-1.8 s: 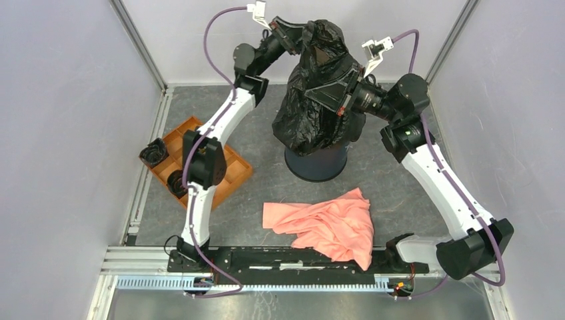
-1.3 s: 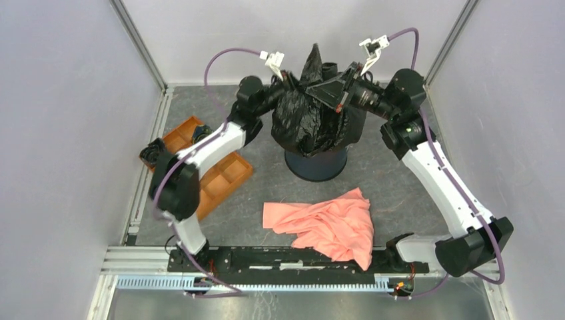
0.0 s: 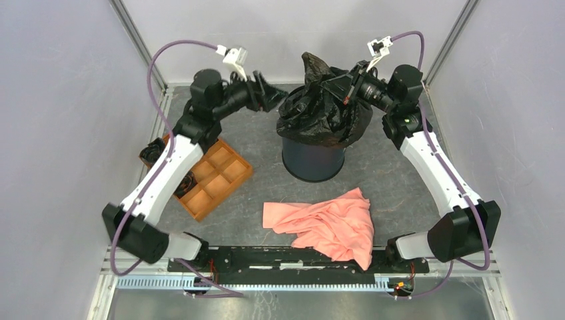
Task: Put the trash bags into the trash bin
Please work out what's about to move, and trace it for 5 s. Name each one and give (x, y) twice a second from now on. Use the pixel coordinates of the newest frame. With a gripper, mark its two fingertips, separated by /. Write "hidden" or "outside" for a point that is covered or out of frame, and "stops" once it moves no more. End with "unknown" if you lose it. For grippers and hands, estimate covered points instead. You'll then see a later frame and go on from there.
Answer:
robot's left gripper: (274, 90)/(287, 93) (298, 114)/(303, 118) (298, 104)/(310, 108) (297, 96)/(311, 111) (311, 108)/(326, 119) (321, 105)/(333, 110) (327, 107)/(327, 107) (311, 102)/(311, 102) (312, 109)/(312, 109) (314, 106)/(314, 106) (313, 100)/(313, 100)
robot's right gripper: (323, 83)/(323, 83) (317, 84)/(317, 84) (308, 86)/(308, 86) (304, 81)/(304, 81) (304, 79)/(304, 79) (305, 77)/(305, 77) (309, 72)/(312, 80) (332, 79)/(351, 75) (320, 87)/(323, 85) (313, 114)/(315, 113) (326, 101)/(343, 94)

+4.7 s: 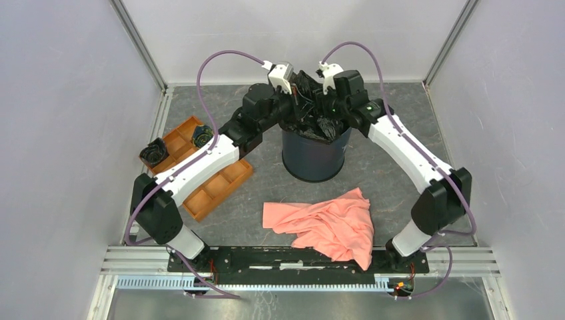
robot's left gripper: (314, 103)/(314, 103) (315, 95)/(315, 95) (323, 89)/(323, 89) (310, 100)/(323, 102) (266, 91)/(287, 90) (269, 94)/(289, 89) (281, 92)/(286, 91) (288, 87)/(288, 87) (283, 80)/(283, 80) (284, 83)/(284, 83) (287, 92)/(287, 92)
robot's right gripper: (315, 115)/(325, 111) (326, 111)/(341, 100) (318, 123)/(325, 120) (319, 123)/(334, 118) (324, 108)/(349, 98) (313, 127)/(327, 119) (310, 131)/(328, 120) (318, 128)/(339, 114) (302, 138)/(320, 127) (320, 158)/(339, 145) (334, 144)/(357, 129)

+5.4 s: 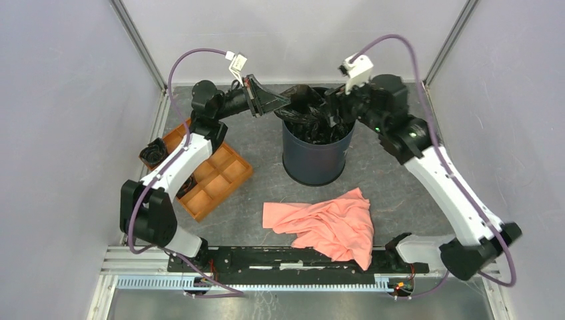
black trash bag: (313, 116) (312, 115) (314, 112) (316, 113) (316, 113) (316, 112) (313, 121) (311, 128) stops
robot's left gripper: (290, 100)/(290, 100) (292, 97)/(292, 97) (259, 95)/(274, 92) (299, 116)/(316, 118) (302, 123)/(316, 125) (314, 120)/(314, 120) (289, 139)/(289, 139) (289, 162)/(289, 162) (285, 159)/(287, 159) (259, 151)/(271, 146) (267, 139)/(277, 133)
robot's right gripper: (322, 105)/(343, 93) (327, 111)/(330, 110) (343, 86)/(343, 86) (342, 92)/(342, 92) (347, 93)/(347, 93) (351, 94)/(351, 94) (366, 128)/(366, 128) (361, 156)/(375, 152) (348, 125)/(369, 112) (348, 117)/(355, 114) (354, 113)/(358, 111)

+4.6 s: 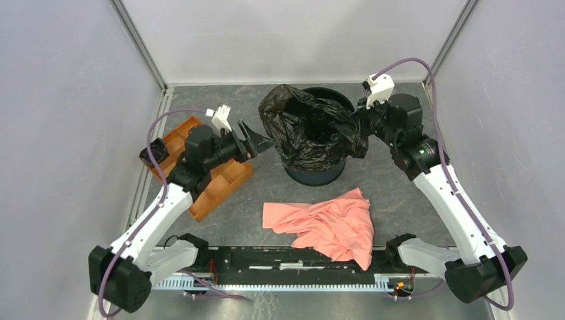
robot's left gripper: (264, 147)/(276, 142) (267, 138)/(276, 133) (270, 138)/(274, 136) (275, 134)/(275, 134) (275, 131)/(275, 131) (266, 132)/(272, 129) (255, 105)/(276, 109) (289, 98)/(311, 112) (293, 83)/(305, 89) (293, 72)/(294, 72) (303, 94)/(303, 94)
robot's right gripper: (353, 114)/(355, 113) (350, 114)/(362, 109) (336, 114)/(347, 109) (354, 95)/(354, 95) (354, 103)/(356, 102) (358, 108)/(380, 105) (349, 136)/(369, 130) (351, 142)/(354, 141) (353, 146)/(356, 144) stops

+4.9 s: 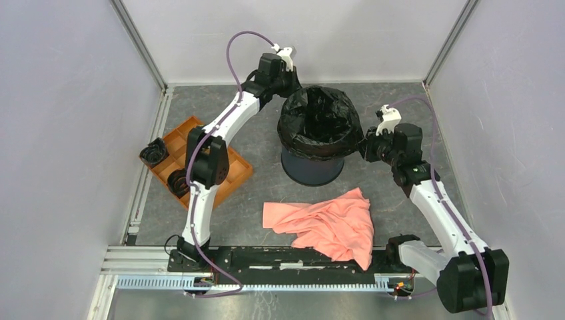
robot's left gripper: (303, 91)/(303, 91) (301, 108)/(301, 108) (268, 102)/(283, 99) (250, 134)/(262, 128) (270, 143)/(278, 134) (284, 149)/(286, 147) (284, 156)/(285, 155) (278, 158)/(282, 157) (268, 154)/(275, 152) (267, 159)/(274, 157) (267, 155)/(280, 150)
robot's right gripper: (356, 145)/(358, 144) (350, 157)/(362, 155) (358, 132)/(379, 127) (357, 144)/(368, 141) (351, 146)/(359, 145) (347, 148)/(355, 147) (354, 151)/(372, 151) (356, 91)/(381, 84) (316, 109)/(320, 107) (322, 111)/(326, 109) (288, 123)/(295, 118)

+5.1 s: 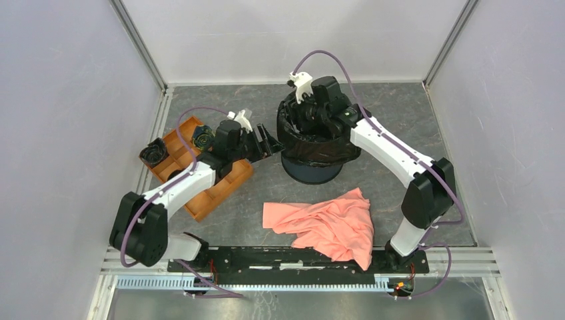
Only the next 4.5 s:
black trash bag: (318, 126) (318, 124) (319, 123) (318, 122) (319, 123) (320, 119) (335, 107) (373, 81) (383, 75) (382, 75)
dark blue trash bin: (315, 136) (316, 135) (316, 134) (315, 133) (315, 133) (317, 133) (332, 118) (369, 91) (378, 85) (378, 85)
robot's left gripper: (272, 152)/(284, 147) (273, 155)/(285, 150) (272, 155)/(284, 150) (266, 157)/(280, 152) (250, 143)/(268, 142) (200, 137)/(220, 139) (179, 143)/(200, 139) (188, 139)/(210, 135) (194, 136)/(216, 133) (188, 127)/(211, 123)
robot's right gripper: (286, 124)/(297, 116) (314, 117)/(329, 107) (303, 131)/(309, 127) (303, 141)/(317, 131) (297, 114)/(319, 99) (241, 164)/(256, 142) (289, 169)/(306, 153) (342, 131)/(365, 127) (317, 130)/(340, 120) (386, 104)/(424, 96)

